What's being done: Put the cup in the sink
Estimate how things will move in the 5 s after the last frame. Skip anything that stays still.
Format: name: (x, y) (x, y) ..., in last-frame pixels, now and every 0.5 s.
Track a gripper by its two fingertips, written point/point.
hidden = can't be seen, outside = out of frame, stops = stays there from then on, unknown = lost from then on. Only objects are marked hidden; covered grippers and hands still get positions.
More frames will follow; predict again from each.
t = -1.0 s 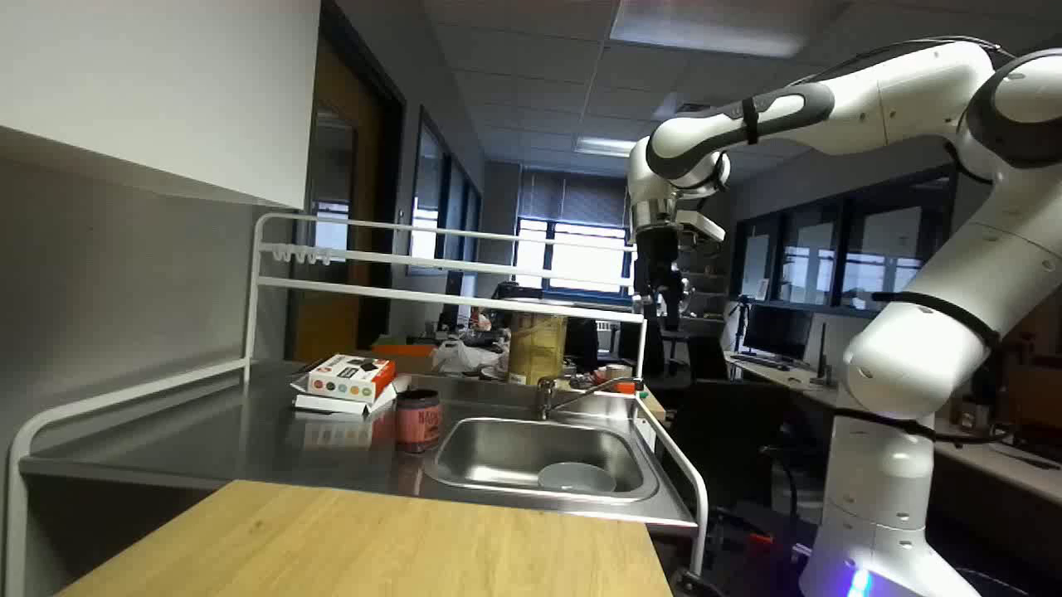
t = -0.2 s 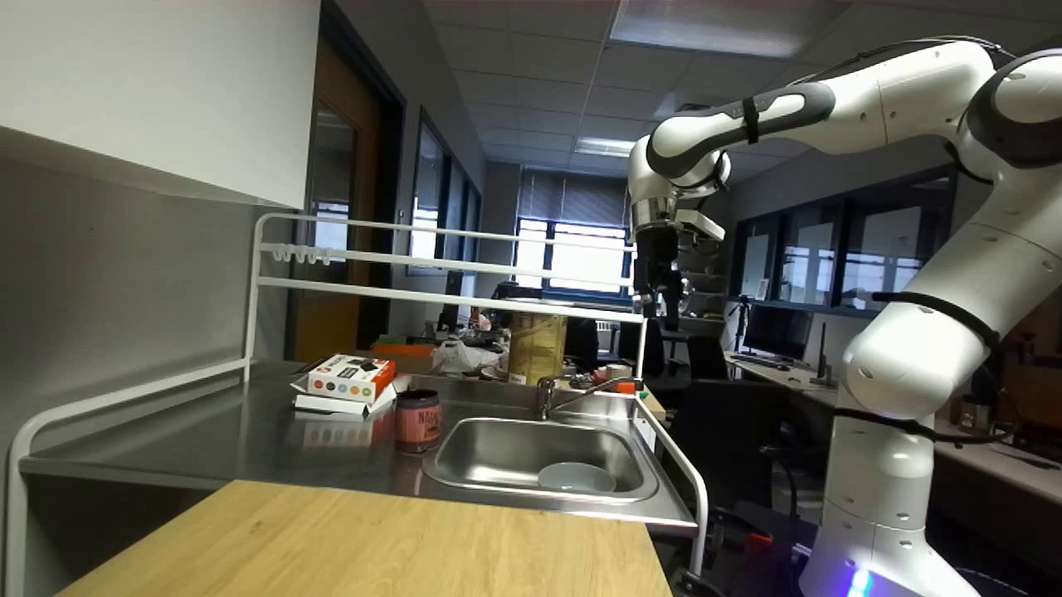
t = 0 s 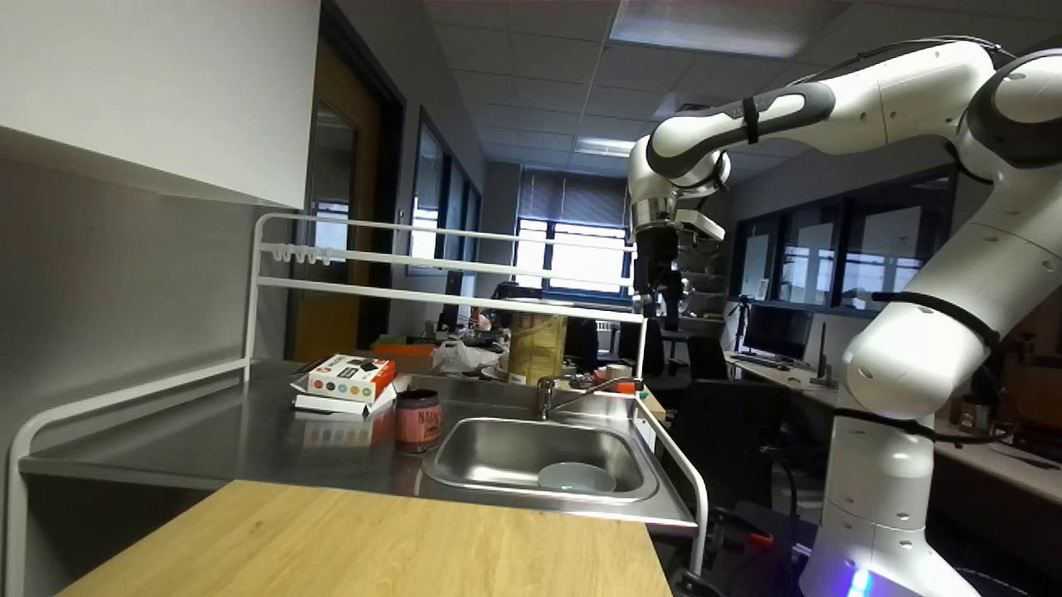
gripper: (673, 321)/(651, 317) (673, 323)/(651, 319) (647, 323)/(619, 320) (589, 322)/(555, 319) (530, 331)/(493, 330) (494, 351)/(455, 351) (479, 378)/(438, 381) (472, 391)/(431, 395) (475, 389)/(434, 395) (475, 403)/(442, 408) (463, 410)/(453, 412)

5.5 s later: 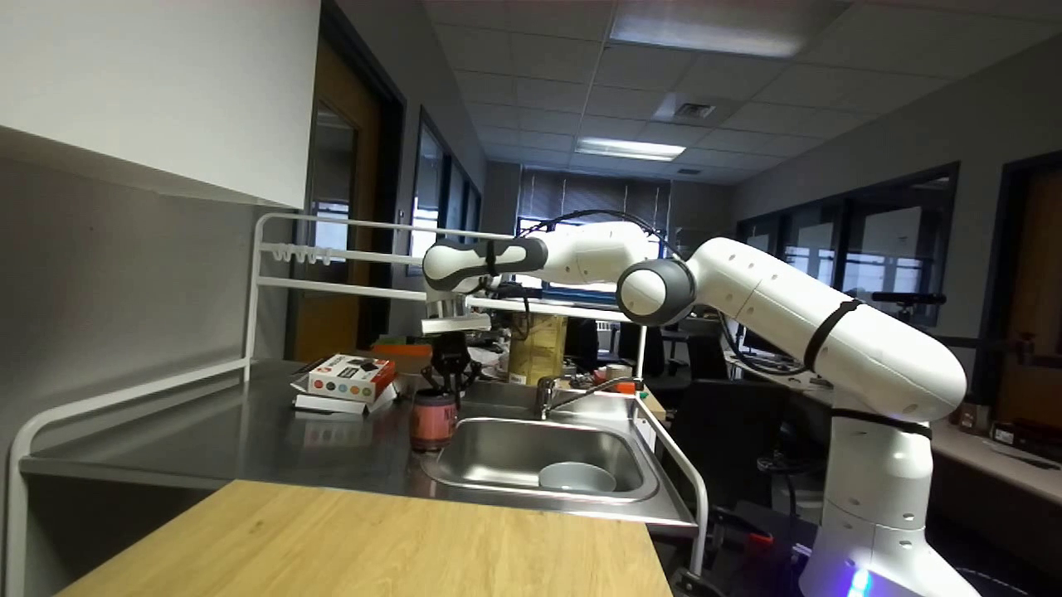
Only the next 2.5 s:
pink cup with dark rim: (433, 420) (450, 388) (480, 376) (493, 394) (500, 435) (503, 473)
gripper: (459, 407)/(455, 408) (472, 382)/(468, 382) (504, 368)/(500, 368) (515, 385)/(511, 385) (524, 426)/(520, 426) (526, 466)/(522, 467)

